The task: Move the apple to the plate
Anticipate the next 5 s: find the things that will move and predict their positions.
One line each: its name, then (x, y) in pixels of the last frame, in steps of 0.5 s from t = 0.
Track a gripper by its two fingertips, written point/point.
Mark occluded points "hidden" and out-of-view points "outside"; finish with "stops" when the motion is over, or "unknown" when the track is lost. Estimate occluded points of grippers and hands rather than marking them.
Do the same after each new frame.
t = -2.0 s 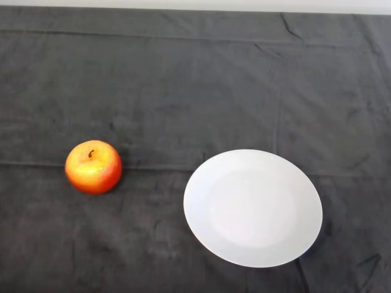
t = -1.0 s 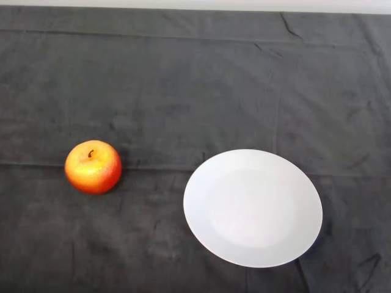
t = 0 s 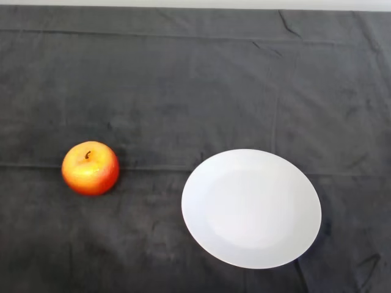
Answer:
red and yellow apple: (93, 167) (93, 167) (93, 167) (93, 167) (96, 167) (104, 167) (101, 158) (119, 135) (173, 129) (218, 161) (242, 192)
black robot gripper: outside (25, 146)/(0, 52) (74, 167)/(0, 56) (109, 187)/(56, 61) (122, 208)/(95, 85) (124, 222)/(106, 109) (119, 189)/(122, 131) (136, 168)/(142, 109) (188, 169)/(200, 99) (225, 200)/(251, 133) (246, 232)/(277, 168)

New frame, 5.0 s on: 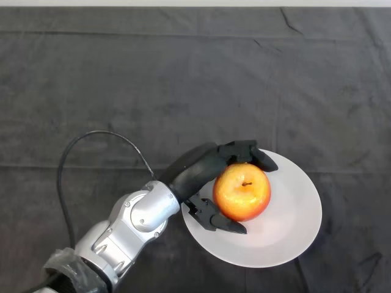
black robot gripper: (246, 232)/(277, 168) (250, 230)/(282, 168) (246, 234)/(274, 128) (219, 204)/(246, 72) (194, 174)/(203, 18) (133, 159)/(114, 5) (68, 155)/(21, 15) (20, 162)/(0, 37) outside outside outside

